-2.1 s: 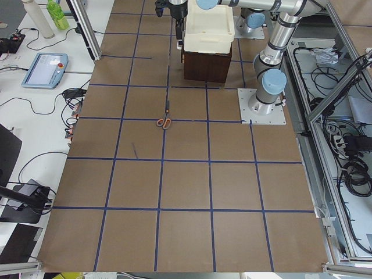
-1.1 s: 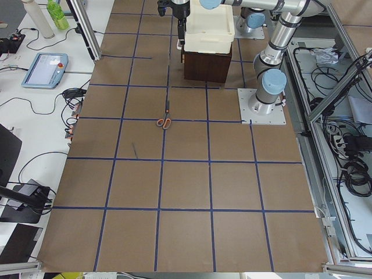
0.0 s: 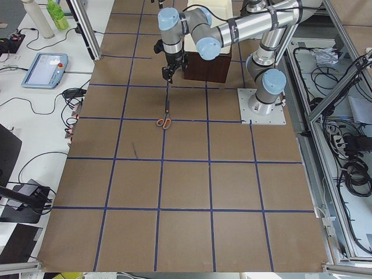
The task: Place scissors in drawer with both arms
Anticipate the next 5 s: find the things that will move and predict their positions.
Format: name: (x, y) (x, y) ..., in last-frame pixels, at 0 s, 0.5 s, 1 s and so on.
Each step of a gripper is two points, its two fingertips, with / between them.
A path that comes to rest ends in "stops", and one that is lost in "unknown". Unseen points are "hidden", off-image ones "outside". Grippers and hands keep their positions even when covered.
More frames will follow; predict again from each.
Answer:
robot's left gripper: (172, 83)/(184, 73) (166, 102)/(181, 95) (166, 111)/(181, 107) (161, 113)/(176, 112) (159, 116)/(174, 116) (160, 117)/(174, 117) (161, 116)/(172, 116) (163, 117)/(170, 117) (163, 117)/(168, 117) stops
robot's right gripper: (160, 10)/(152, 5) (168, 19)/(157, 17) (176, 26)/(165, 26) (177, 30)/(166, 31) (179, 31)/(168, 33) (181, 33)/(170, 35) (182, 34)/(171, 36) (183, 36)/(172, 38) stops

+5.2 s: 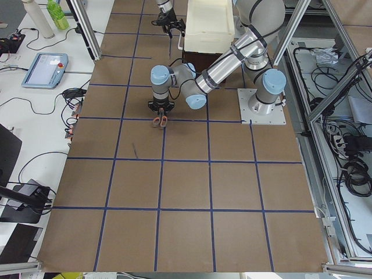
orange-handled scissors: (161, 115) (158, 109) (157, 103) (156, 98) (155, 93) (155, 90) (155, 88) (155, 88) (155, 87) (154, 85) (154, 82)
wooden drawer with white handle: (195, 43) (195, 43) (194, 43) (191, 42) (187, 42) (183, 42) (180, 42) (178, 42) (177, 42) (174, 43) (172, 44)
robot's left gripper: (159, 114)/(165, 114) (157, 109)/(162, 110) (156, 101)/(161, 101) (155, 96)/(160, 96) (155, 91)/(161, 91) (154, 89)/(160, 89) (154, 88)/(160, 88) (154, 87)/(160, 88) (154, 86)/(159, 87) (153, 83)/(159, 84) (152, 82)/(158, 83)
robot's right gripper: (183, 38)/(171, 39) (182, 38)/(171, 40) (178, 38)/(166, 39) (173, 38)/(162, 39) (171, 38)/(159, 39) (166, 40)/(155, 40) (163, 40)/(152, 40) (161, 39)/(149, 39) (159, 39)/(147, 39) (156, 39)/(145, 39) (154, 40)/(143, 39)

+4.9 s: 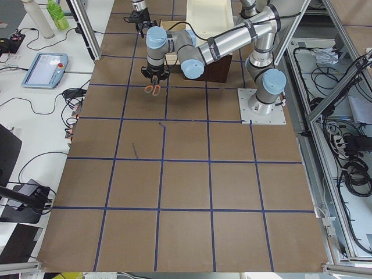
orange-handled scissors: (154, 83) (154, 76) (155, 69) (155, 62) (160, 52) (166, 42) (170, 40) (173, 42) (173, 44) stops
robot's left gripper: (153, 82)/(158, 83) (152, 80)/(158, 81) (153, 75)/(159, 76) (154, 61)/(159, 61) (159, 48)/(164, 48) (164, 40)/(169, 40) (168, 38)/(173, 38) (169, 41)/(176, 40) (165, 36)/(177, 35) (159, 40)/(172, 35) (161, 46)/(172, 37)
robot's right gripper: (155, 40)/(143, 39) (153, 40)/(142, 39) (152, 36)/(140, 35) (151, 20)/(139, 18) outside outside outside outside outside stops

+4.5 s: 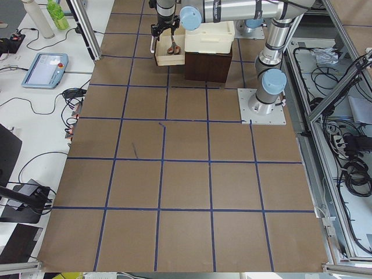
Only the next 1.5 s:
robot's left gripper: (159, 40)/(172, 35) (161, 46)/(172, 37) (168, 46)/(173, 35) (177, 46)/(178, 35)

